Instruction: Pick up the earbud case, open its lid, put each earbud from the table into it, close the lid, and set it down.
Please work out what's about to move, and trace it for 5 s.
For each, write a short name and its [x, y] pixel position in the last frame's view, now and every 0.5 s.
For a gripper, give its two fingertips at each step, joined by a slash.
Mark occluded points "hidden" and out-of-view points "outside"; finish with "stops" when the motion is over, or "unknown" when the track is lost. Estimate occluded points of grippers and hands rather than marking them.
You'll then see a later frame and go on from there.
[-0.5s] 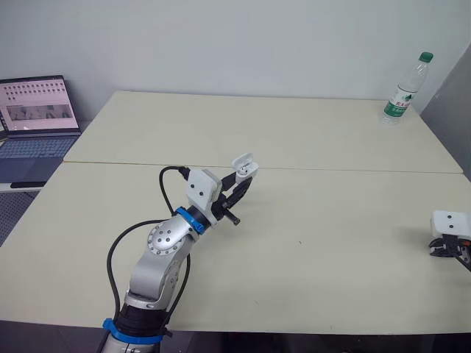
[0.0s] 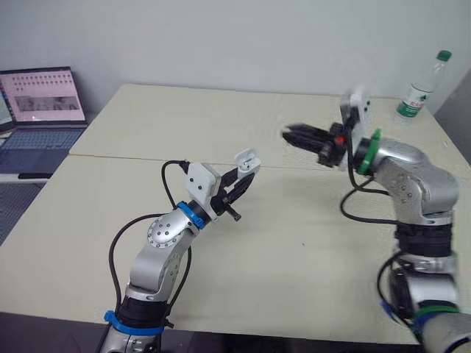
white earbud case: [247, 163] [249, 158] [252, 153] [252, 153] [254, 154] [258, 157] [263, 161] [267, 170] [265, 174] [260, 182] [253, 197]
white earbud: [284, 132] [274, 135] [265, 139] [260, 141] [259, 147] [264, 153] [269, 160] hidden hidden hidden hidden
white earbud: [245, 166] [247, 161] [249, 156] [249, 156] [252, 157] [256, 160] [261, 164] hidden hidden hidden hidden
left gripper: [244, 167]/[255, 173] [245, 163]/[257, 168] [247, 158]/[259, 164] [248, 158]/[260, 164] [249, 158]/[262, 164] [253, 162]/[265, 168] [257, 165]/[269, 172] [260, 171]/[271, 179] [258, 172]/[269, 180] [236, 178]/[250, 187] [201, 188]/[221, 198]
right gripper: [286, 126]/[282, 135] [276, 131]/[271, 138] [266, 135]/[261, 140] [263, 136]/[257, 140] [263, 138]/[256, 144] [273, 131]/[266, 137] [283, 124]/[277, 129] [266, 147]/[263, 150] [270, 156]/[267, 160] [281, 163]/[278, 173] [293, 173]/[287, 192]

